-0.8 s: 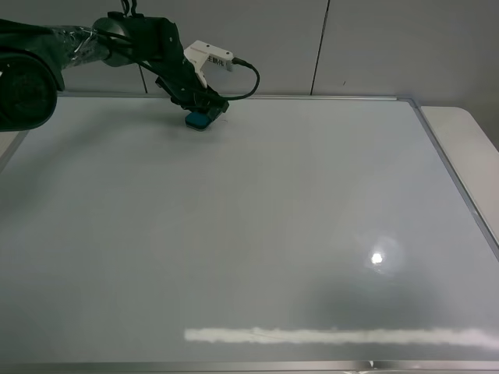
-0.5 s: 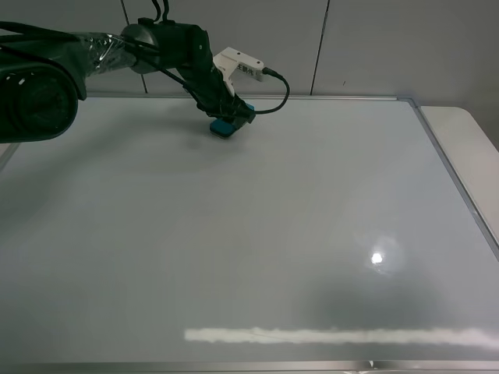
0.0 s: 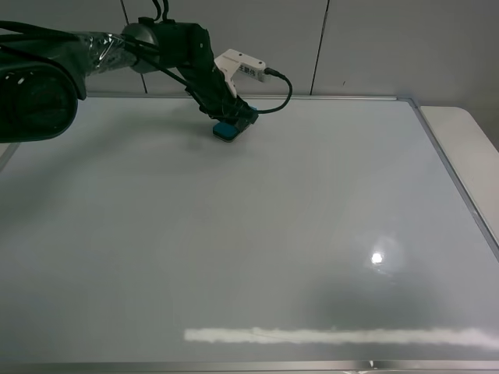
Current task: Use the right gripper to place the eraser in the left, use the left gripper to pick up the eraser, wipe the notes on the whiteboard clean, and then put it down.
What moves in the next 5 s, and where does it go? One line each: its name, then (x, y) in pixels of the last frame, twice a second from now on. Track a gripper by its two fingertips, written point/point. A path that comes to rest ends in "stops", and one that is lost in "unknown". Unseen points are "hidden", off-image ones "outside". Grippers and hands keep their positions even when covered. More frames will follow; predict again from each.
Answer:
blue whiteboard eraser: (235, 125) (205, 118) (198, 127) (187, 129) (167, 112) (138, 110) (89, 150) (57, 191) (53, 203) (50, 215) (50, 215)
black robot gripper: (225, 121)/(241, 130) (195, 114)/(213, 120) (187, 123)/(206, 131) (175, 125)/(195, 134) (153, 107)/(177, 117) (123, 105)/(149, 115) (73, 147)/(102, 155) (39, 189)/(75, 194) (35, 201)/(78, 204) (31, 212)/(82, 214) (15, 211)/(87, 210)

